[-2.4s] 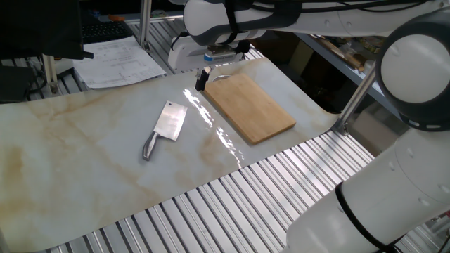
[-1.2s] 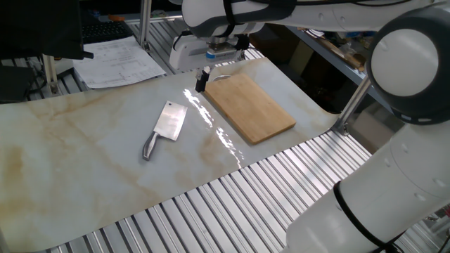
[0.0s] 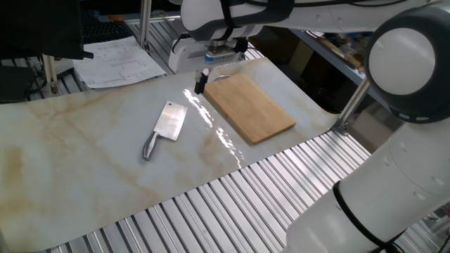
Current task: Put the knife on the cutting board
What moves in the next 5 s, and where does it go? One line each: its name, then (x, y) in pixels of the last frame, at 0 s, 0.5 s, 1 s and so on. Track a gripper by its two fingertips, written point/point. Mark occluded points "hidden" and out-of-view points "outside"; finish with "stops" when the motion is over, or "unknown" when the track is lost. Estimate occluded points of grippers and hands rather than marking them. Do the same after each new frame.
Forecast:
gripper: (197, 93)/(200, 93) (197, 96)/(200, 97) (197, 103)/(200, 104) (197, 106)/(201, 107) (197, 107)/(201, 107) (196, 107)/(200, 107) (188, 111)/(192, 111) (175, 119)/(178, 119) (164, 127)/(167, 127) (161, 129)/(164, 129) (158, 130)/(162, 130)

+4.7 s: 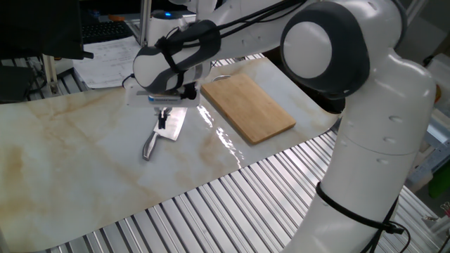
gripper: (160, 129)/(164, 129) (157, 131)/(160, 131) (155, 131)/(158, 131) (153, 133)/(157, 133) (152, 134)/(156, 134) (151, 134)/(155, 134) (149, 134)/(157, 134) (144, 132)/(162, 135) (140, 131)/(166, 135) (139, 132)/(168, 136) (140, 136)/(169, 141)

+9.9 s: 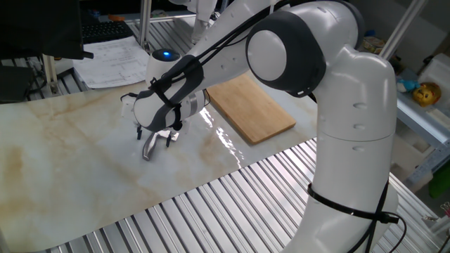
steel cleaver knife: (165, 128) (165, 128) (165, 128) (165, 128) (165, 128) (165, 128) (165, 128) (165, 125) (166, 116) (168, 110) (174, 100)
gripper: (139, 140)/(167, 147) (139, 139)/(168, 146) (139, 139)/(168, 146) (139, 139)/(168, 145) (142, 139)/(165, 144) (147, 140)/(159, 143) (148, 141)/(159, 143) (148, 137)/(159, 140) (148, 128)/(159, 131) (151, 121)/(161, 124) (156, 112)/(167, 115)

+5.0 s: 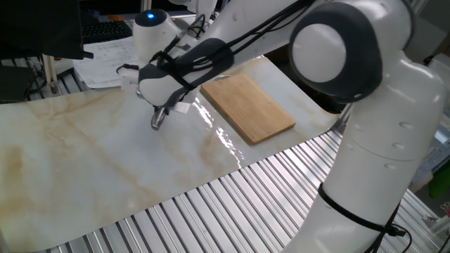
steel cleaver knife: (174, 100) (181, 100) (190, 100) (195, 100) (195, 100) (194, 100) (198, 96) (209, 92) (221, 89) (228, 88) (236, 88)
gripper: (156, 112)/(167, 115) (164, 113)/(175, 115) (175, 114)/(185, 116) (181, 115)/(191, 116) (180, 115)/(191, 117) (180, 116)/(191, 117) (186, 112)/(196, 113) (200, 108)/(210, 107) (214, 105)/(223, 103) (222, 103)/(232, 100) (231, 101)/(240, 98)

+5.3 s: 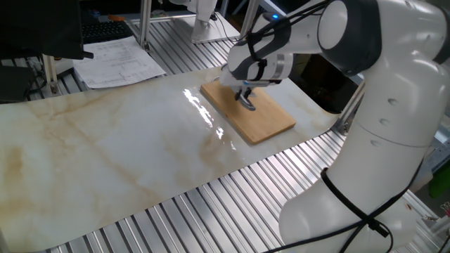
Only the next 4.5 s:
steel cleaver knife: (240, 87) (244, 89) (246, 91) (245, 94) (245, 96) (245, 98) (245, 98) stops
gripper: (236, 100)/(245, 97) (240, 101)/(249, 98) (243, 103)/(252, 100) (243, 106)/(252, 103) (245, 108)/(253, 105) (245, 109)/(253, 106) (245, 109)/(253, 106) (241, 109)/(257, 106) stops

